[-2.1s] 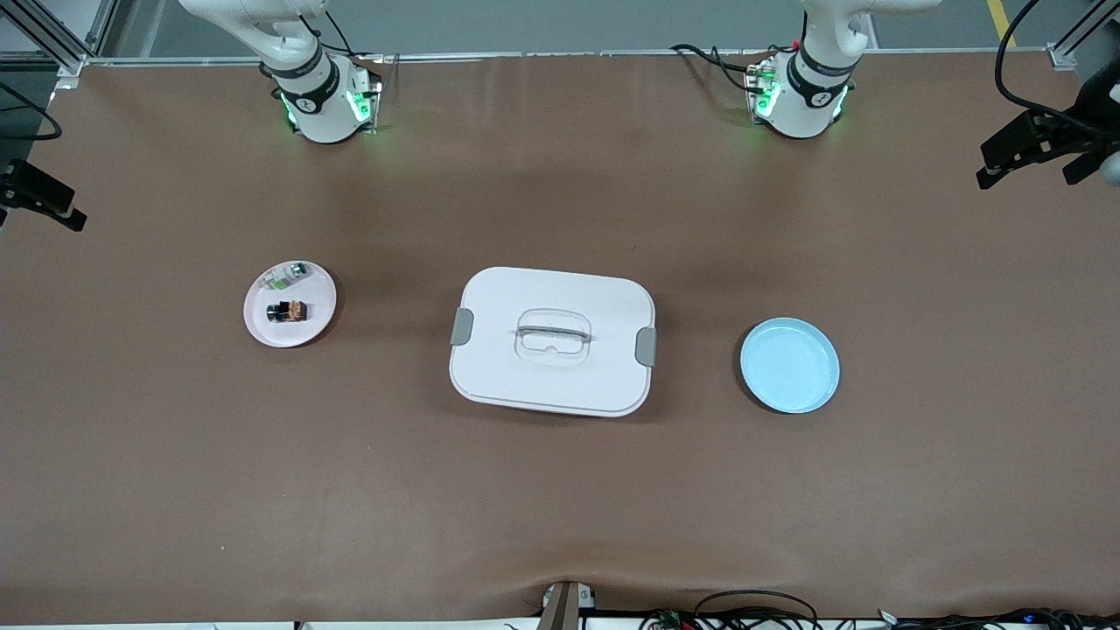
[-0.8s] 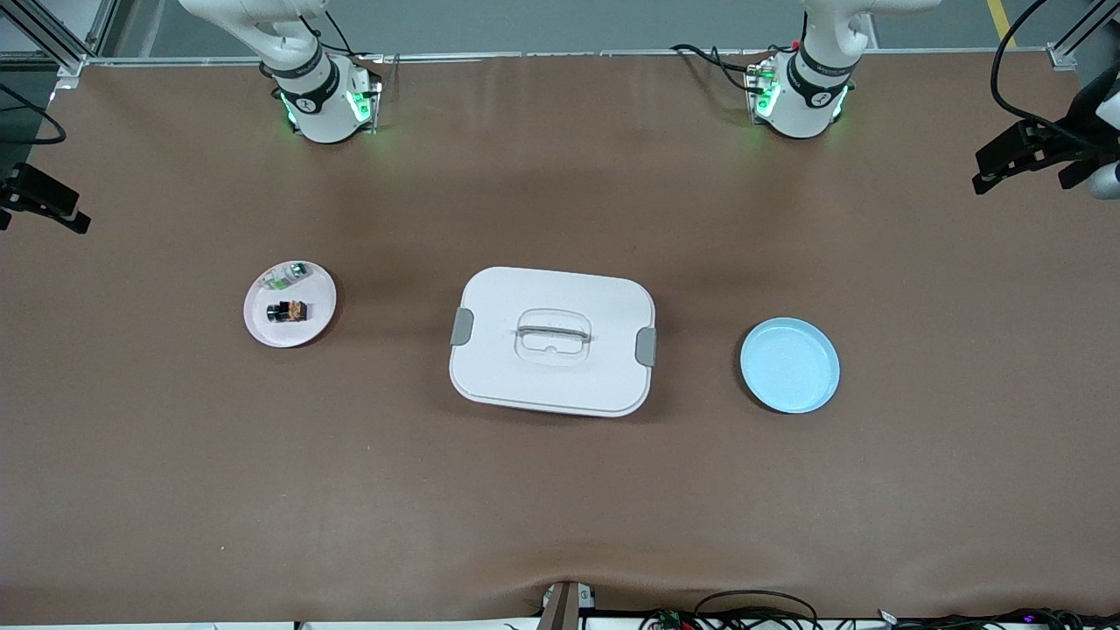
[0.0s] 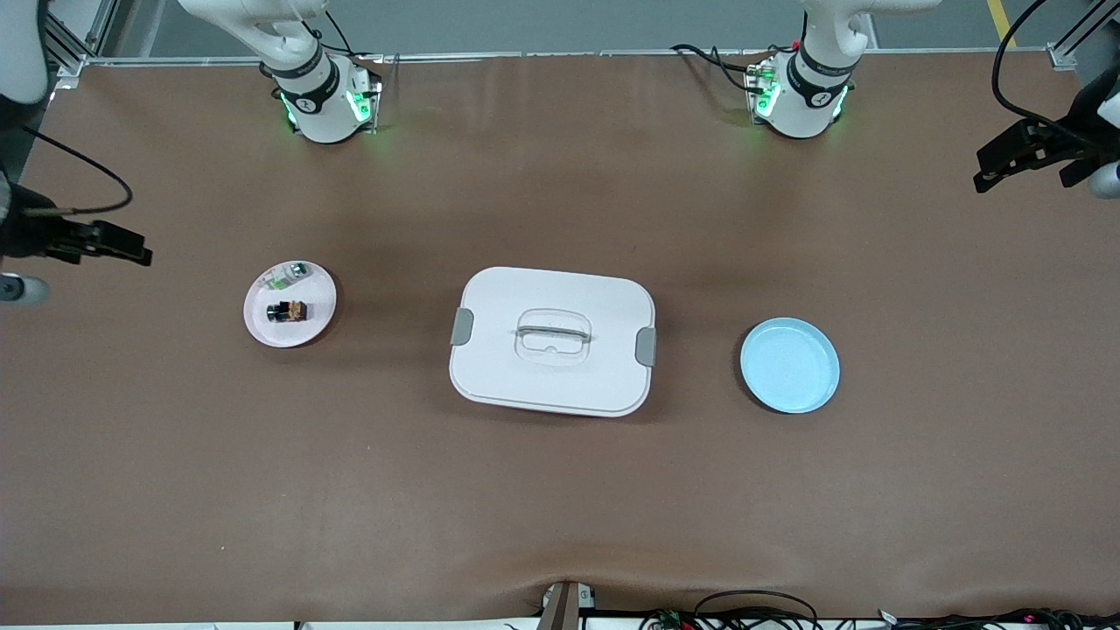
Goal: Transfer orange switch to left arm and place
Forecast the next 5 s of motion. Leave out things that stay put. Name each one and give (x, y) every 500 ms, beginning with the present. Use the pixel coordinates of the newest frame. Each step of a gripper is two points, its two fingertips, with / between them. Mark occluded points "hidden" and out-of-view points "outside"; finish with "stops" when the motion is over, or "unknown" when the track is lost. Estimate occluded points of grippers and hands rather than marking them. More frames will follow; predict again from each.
robot's left gripper: (980, 187)/(1059, 181) (972, 205)/(1050, 201) stops
robot's right gripper: (81, 257)/(147, 258) (151, 292)/(207, 293) (213, 296)/(262, 295) (245, 309)/(291, 307) (249, 318)/(294, 315) (254, 316)/(299, 314) (260, 314)/(303, 311) (260, 313)/(303, 311) (267, 313)/(299, 312) (266, 313)/(299, 311) (248, 304)/(283, 302)

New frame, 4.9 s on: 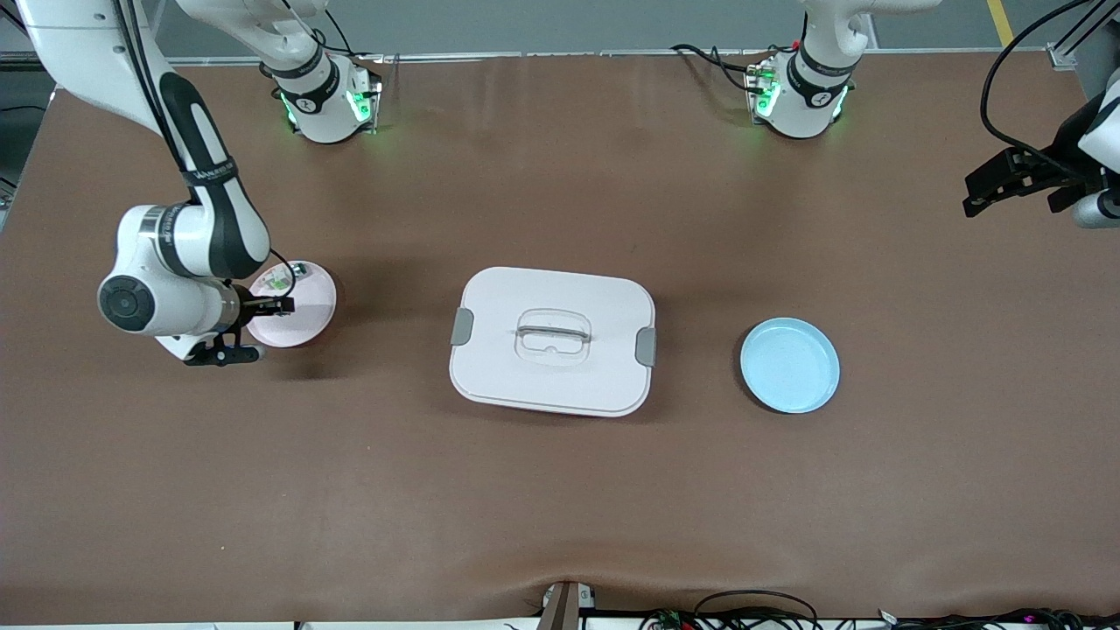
orange and black switch: (275, 306) (286, 292) (330, 277) (374, 261) (412, 250) (464, 246) (528, 246) (583, 246) (609, 252) stops
robot's left gripper: (969, 211)/(1047, 206) (969, 210)/(1047, 206) (968, 210)/(1046, 206) (968, 207)/(1046, 203) (967, 207)/(1045, 203) (958, 205)/(1035, 203) (867, 191)/(930, 197) (779, 220)/(832, 232) (712, 222)/(757, 236) (649, 237)/(690, 250) (604, 261)/(640, 271)
robot's right gripper: (252, 308)/(286, 306) (262, 290)/(299, 291) (307, 268)/(341, 275) (364, 250)/(392, 263) (406, 236)/(432, 254) (449, 228)/(475, 252) (515, 227)/(535, 260) (582, 228)/(593, 267) (609, 234)/(617, 274) stops

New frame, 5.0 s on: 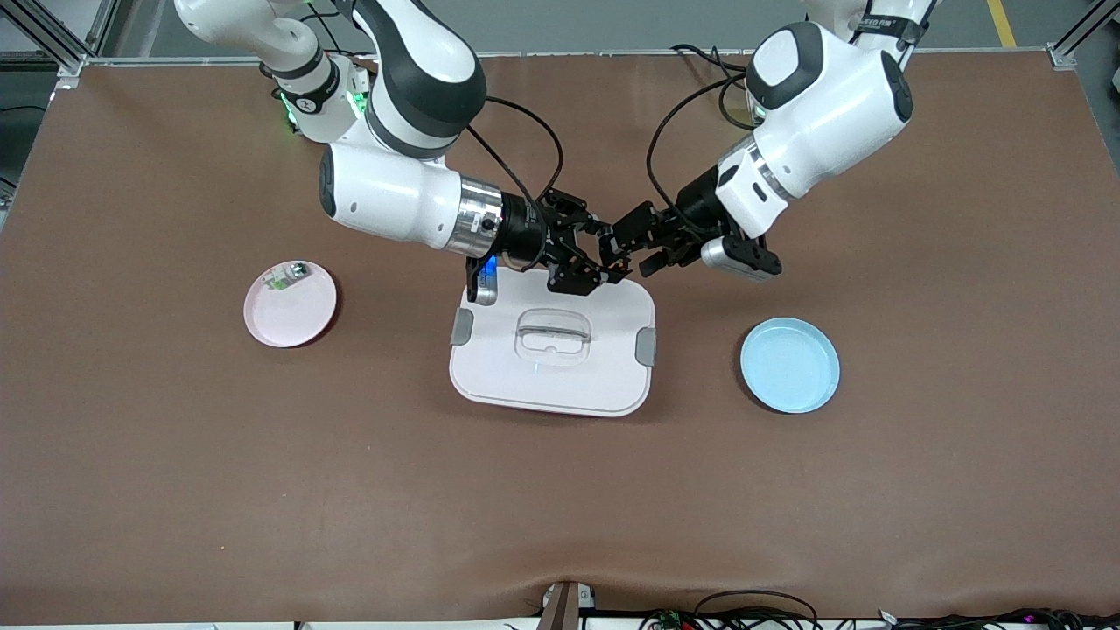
orange and black switch: (611, 252) (611, 252) (611, 252) (619, 255) (650, 278) (705, 309) (770, 334) (795, 354) hidden hidden (796, 371)
robot's left gripper: (603, 261)/(639, 271) (600, 263)/(625, 270) (601, 263)/(617, 268) (607, 268)/(622, 272) (628, 282)/(643, 285) (692, 317)/(710, 321) (761, 333)/(779, 342) (790, 348)/(805, 361) (785, 362)/(795, 378) stops
robot's right gripper: (614, 234)/(622, 275) (614, 236)/(622, 277) (613, 236)/(621, 277) (608, 229)/(619, 282) (603, 233)/(614, 287) (569, 231)/(592, 276) (520, 232)/(557, 264) (434, 239)/(482, 259) (359, 249)/(412, 258) (300, 252)/(357, 253) (225, 258)/(281, 257)

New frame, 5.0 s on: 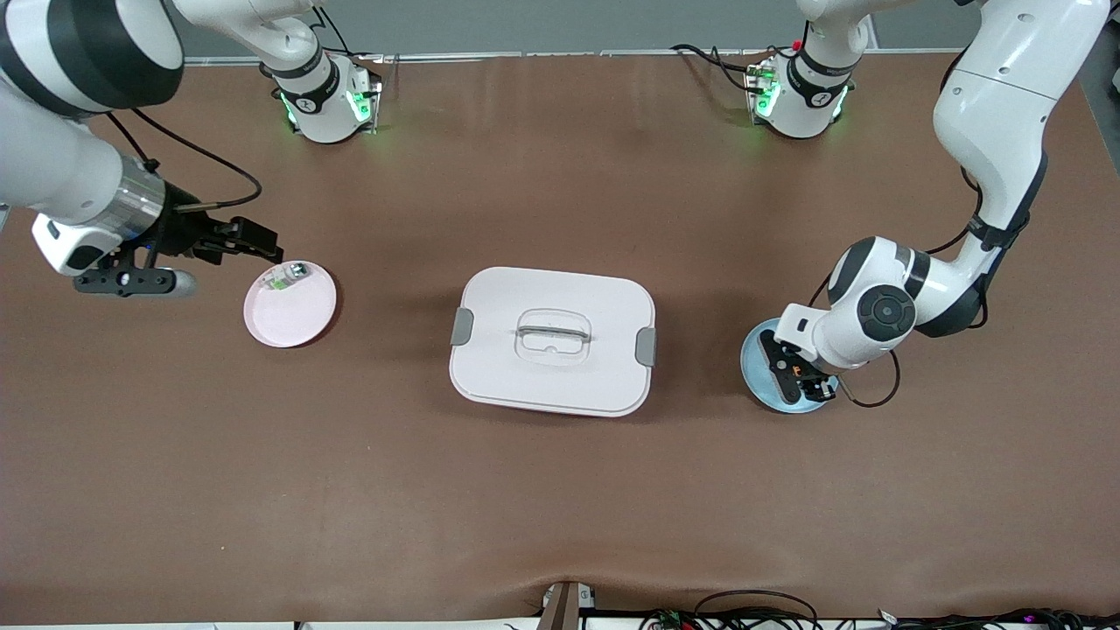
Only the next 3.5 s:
robot's left gripper: (787, 362)/(798, 386) (819, 356)/(847, 401) (854, 328)/(901, 368) (856, 312)/(920, 326) (869, 312)/(933, 302) (940, 304)/(1006, 290) (959, 221)/(1035, 205) (974, 209)/(1053, 196)
robot's right gripper: (223, 258)/(279, 257) (180, 249)/(237, 252) (117, 251)/(177, 254) (68, 252)/(132, 255) (65, 276)/(127, 281) (66, 279)/(128, 284) (20, 268)/(89, 273) (10, 263)/(82, 269)

